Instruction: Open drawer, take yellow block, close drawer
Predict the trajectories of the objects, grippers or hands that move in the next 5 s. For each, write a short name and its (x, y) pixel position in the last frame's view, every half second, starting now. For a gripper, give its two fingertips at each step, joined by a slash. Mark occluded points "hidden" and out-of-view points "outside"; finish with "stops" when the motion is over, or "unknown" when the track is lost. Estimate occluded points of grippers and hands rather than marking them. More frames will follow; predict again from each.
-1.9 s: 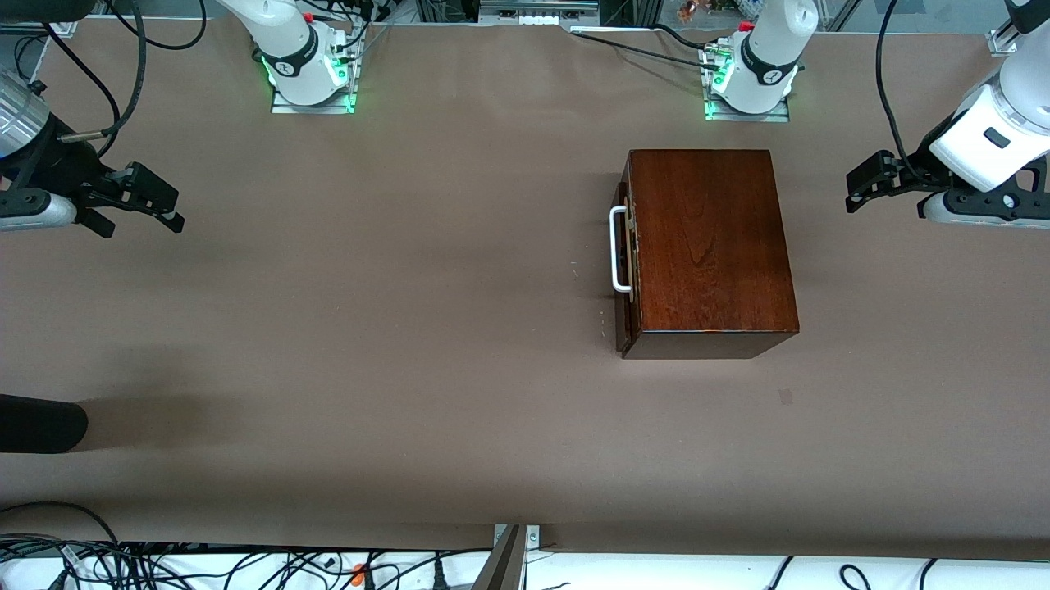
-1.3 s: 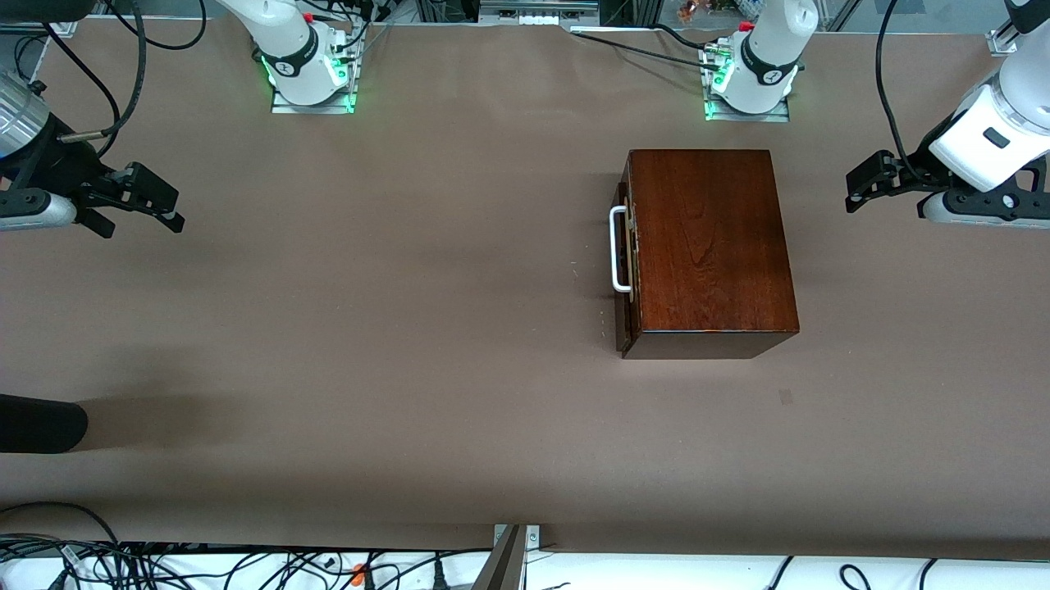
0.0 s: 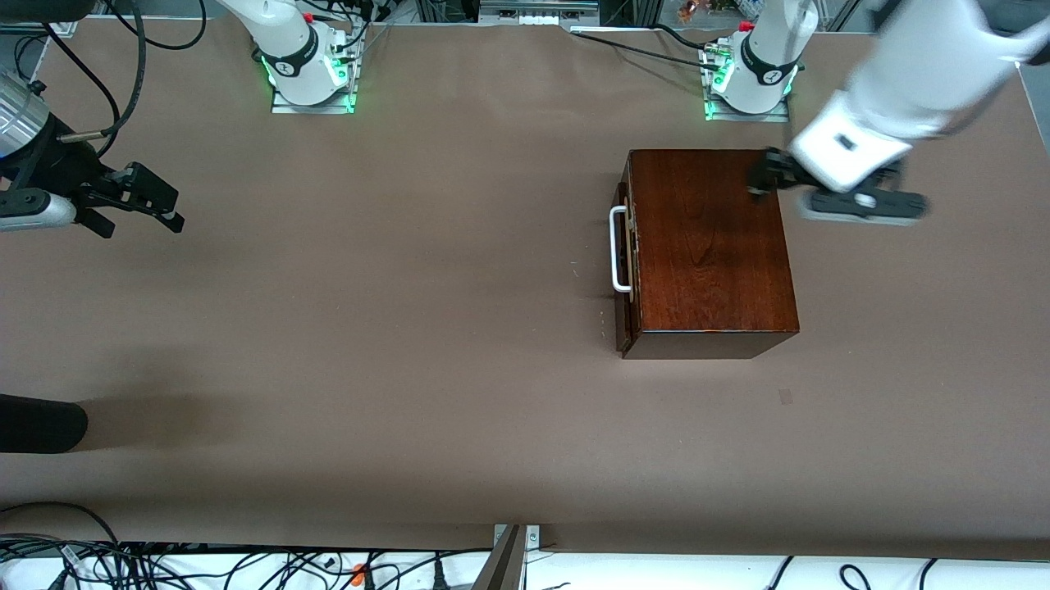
wooden drawer with white handle: (697, 252) (697, 252) (697, 252) (697, 252) (697, 252) (697, 252) (697, 252) (697, 252) (695, 252) (686, 252) (670, 252)
robot's left gripper: (751, 196)/(815, 201) (623, 165)/(686, 164) (568, 172)/(623, 164) (565, 215)/(613, 206) (569, 240)/(613, 233) (572, 243)/(615, 239) (573, 247)/(616, 243) (571, 251)/(615, 247) (569, 252)/(613, 248) (559, 252)/(603, 248) (541, 253)/(585, 248)
robot's right gripper: (114, 232)/(178, 228) (114, 232)/(177, 228) (114, 232)/(177, 228) (113, 232)/(177, 228) (113, 232)/(177, 228) (114, 233)/(178, 228) (116, 234)/(180, 230) (118, 235)/(181, 231) (122, 235)/(185, 230) (138, 230)/(201, 223) (134, 230)/(197, 224)

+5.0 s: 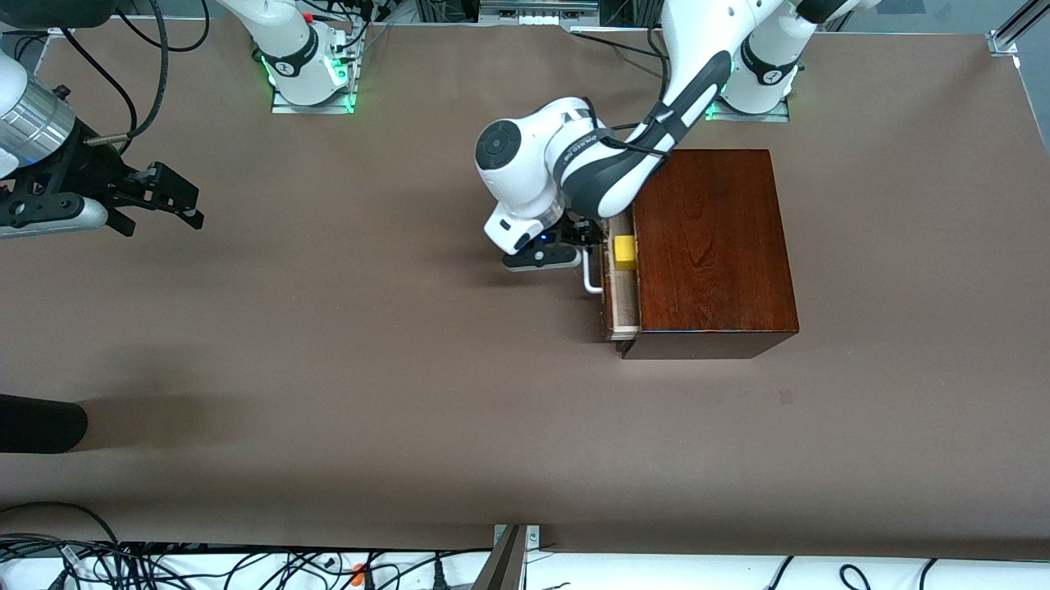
wooden drawer with white handle: (671, 252) (655, 252) (639, 252) (621, 254) stops
yellow block: (627, 251) (611, 251) (595, 251) (576, 253) stops
robot's left gripper: (543, 253)/(587, 248) (521, 252)/(565, 248) (511, 252)/(555, 247) (487, 253)/(531, 249) (476, 251)/(522, 247) (497, 224)/(552, 219) (666, 223)/(730, 217) (780, 226)/(847, 224) (851, 201)/(918, 206) (864, 199)/(932, 205) (868, 195)/(936, 204)
robot's right gripper: (134, 230)/(197, 224) (134, 230)/(197, 224) (134, 230)/(197, 224) (134, 230)/(197, 224) (135, 230)/(198, 224) (135, 232)/(198, 226) (156, 241)/(216, 229) (315, 209)/(363, 169) (467, 207)/(494, 161) (531, 242)/(544, 197) (543, 253)/(550, 209)

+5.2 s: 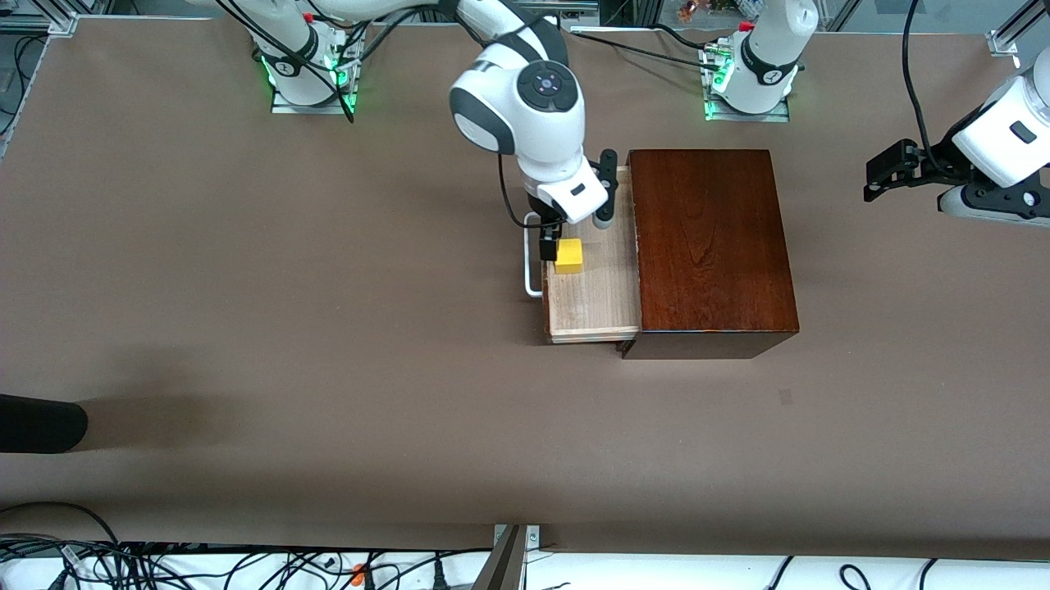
yellow block: (568, 256) (568, 256) (568, 256) (568, 256) (569, 256) (538, 263) (413, 288) (245, 313) (185, 312) (217, 282) (265, 295)
robot's left gripper: (868, 195)/(937, 203) (868, 194)/(936, 203) (868, 195)/(936, 204) (868, 196)/(936, 205) (869, 196)/(938, 205) (864, 202)/(932, 212) (845, 216)/(913, 229) (714, 197)/(777, 225) (558, 143)/(596, 186) (516, 143)/(520, 191) (521, 191)/(517, 235)
robot's right gripper: (551, 256)/(556, 213) (563, 270)/(566, 228) (561, 274)/(563, 232) (561, 275)/(562, 244) (562, 273)/(564, 248) (532, 274)/(540, 246) (397, 292)/(416, 260) (195, 335)/(221, 303) (152, 324)/(182, 299) (201, 279)/(231, 266) (251, 291)/(278, 286)

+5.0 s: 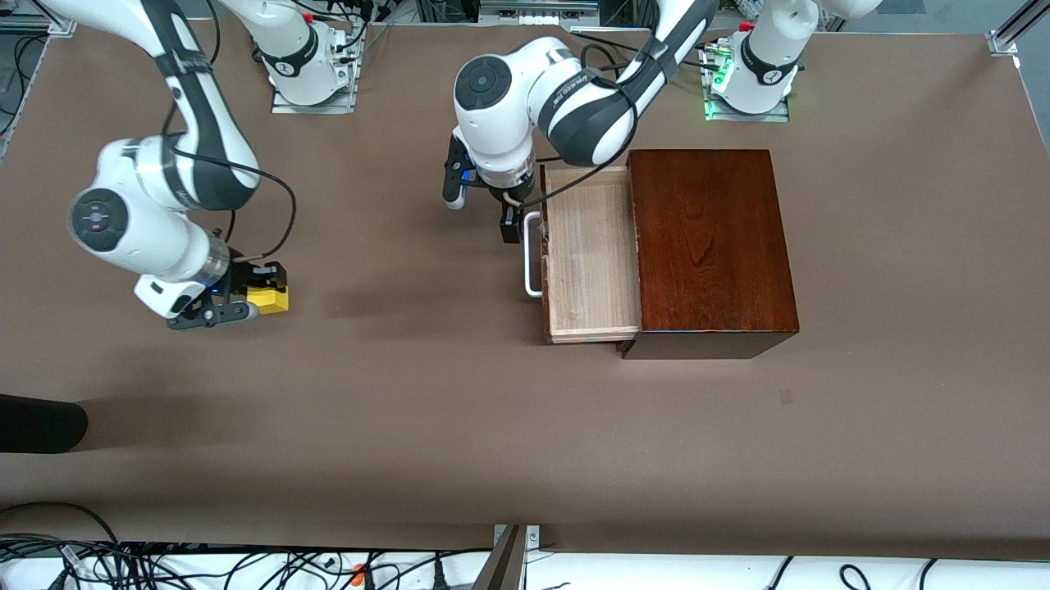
wooden drawer with white handle: (614, 254) (614, 254) (614, 254) (624, 254) (639, 253) (658, 252) (683, 252) (697, 252) stops
yellow block: (269, 297) (278, 305) (284, 313) stops
robot's left gripper: (521, 193)/(517, 236) (528, 208)/(524, 251) (533, 217)/(532, 259) (538, 216)/(536, 258) (562, 215)/(563, 258) (580, 218)/(584, 261) (607, 224)/(616, 268) (621, 226)/(632, 270) (606, 221)/(622, 262) (545, 198)/(580, 222) (624, 208)/(685, 218)
robot's right gripper: (253, 292)/(280, 288) (266, 307)/(291, 304) (270, 314)/(298, 311) (218, 305)/(266, 300) (150, 236)/(212, 227) (140, 230)/(202, 215) (132, 229)/(193, 214) (120, 228)/(182, 215) (111, 230)/(173, 219) stops

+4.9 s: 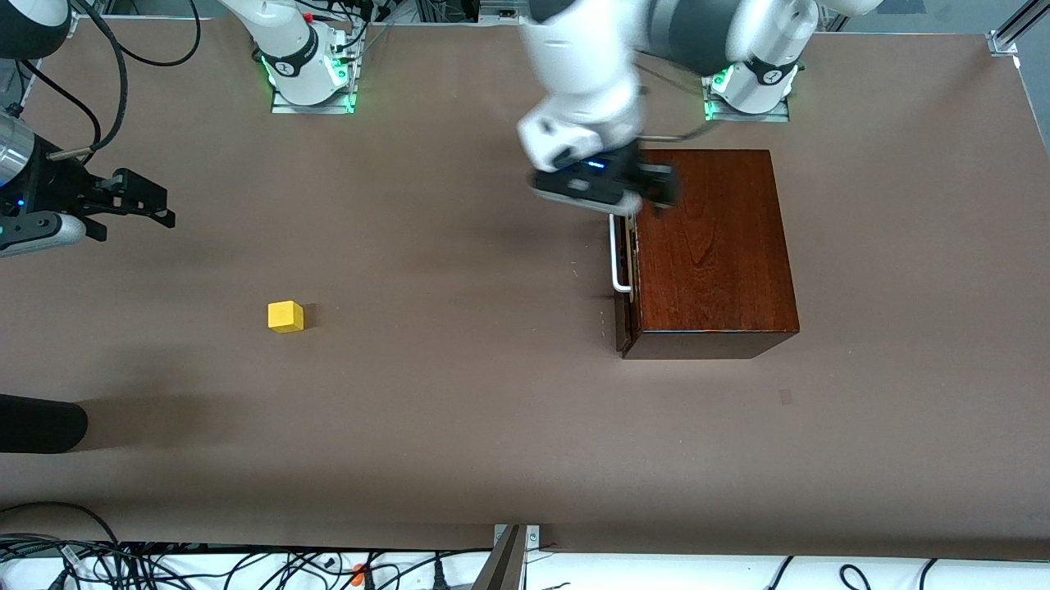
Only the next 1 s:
robot's left gripper: (594, 197)/(650, 210) (748, 227)/(819, 225) (855, 215)/(924, 216)

